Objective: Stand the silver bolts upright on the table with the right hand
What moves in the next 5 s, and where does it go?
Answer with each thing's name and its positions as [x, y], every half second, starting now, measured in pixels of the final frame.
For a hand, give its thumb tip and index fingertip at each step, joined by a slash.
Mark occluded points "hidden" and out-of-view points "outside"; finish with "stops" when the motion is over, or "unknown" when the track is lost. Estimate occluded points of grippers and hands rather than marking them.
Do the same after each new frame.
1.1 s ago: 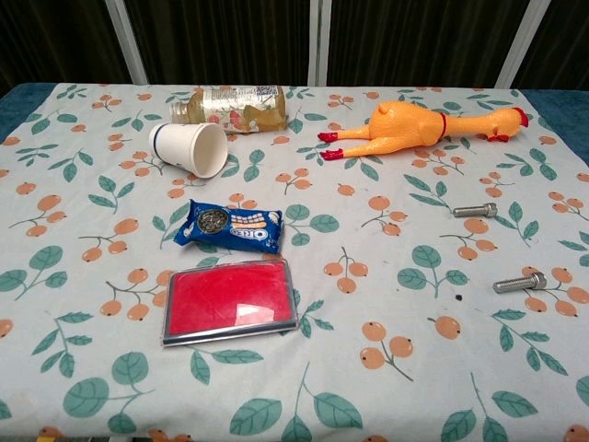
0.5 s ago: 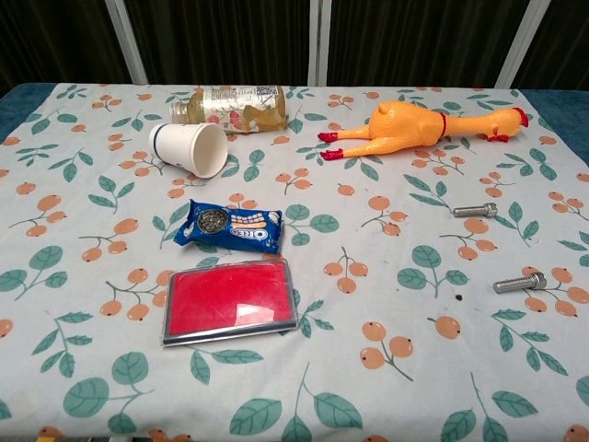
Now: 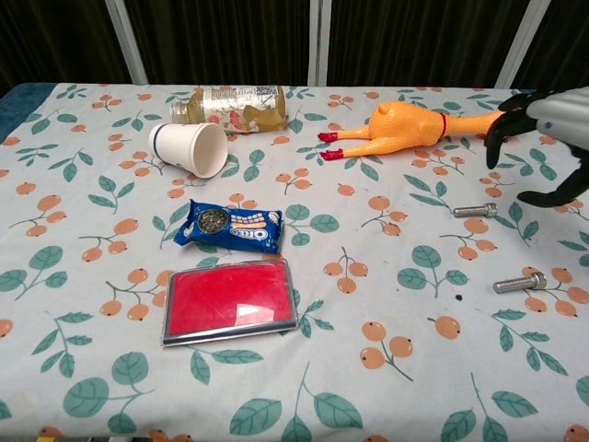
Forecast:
silver bolt: [476, 211] [476, 211] [478, 213] [460, 198] [433, 186] [422, 190] stops
five-fingered robot hand: [519, 196]/[491, 167] [471, 213]/[455, 196] [468, 223]/[457, 211] [458, 207]/[448, 200] [434, 191]/[425, 184] [425, 189]/[415, 183] [428, 187]/[412, 180] [478, 157]/[443, 131] [513, 260]/[486, 246] [513, 288]/[488, 271] [513, 294]/[494, 280]

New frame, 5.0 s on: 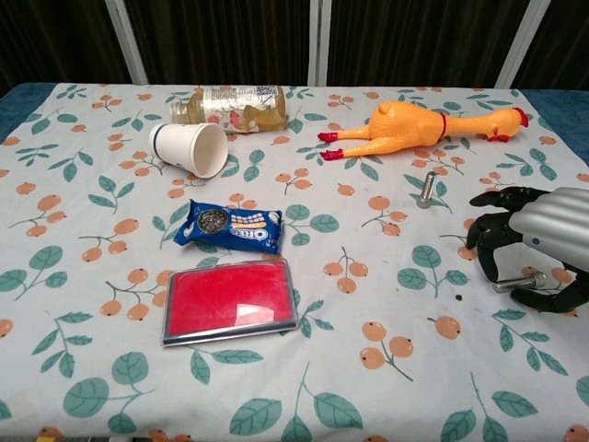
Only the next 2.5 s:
silver bolt: [521, 283] [511, 265] [488, 258] [474, 264] [471, 272] [472, 274]
five-fingered robot hand: [513, 294]/[494, 280] [507, 275]/[494, 264] [490, 259]/[478, 247] [480, 260]/[464, 248] [480, 266]/[456, 255] [499, 256]/[459, 231]

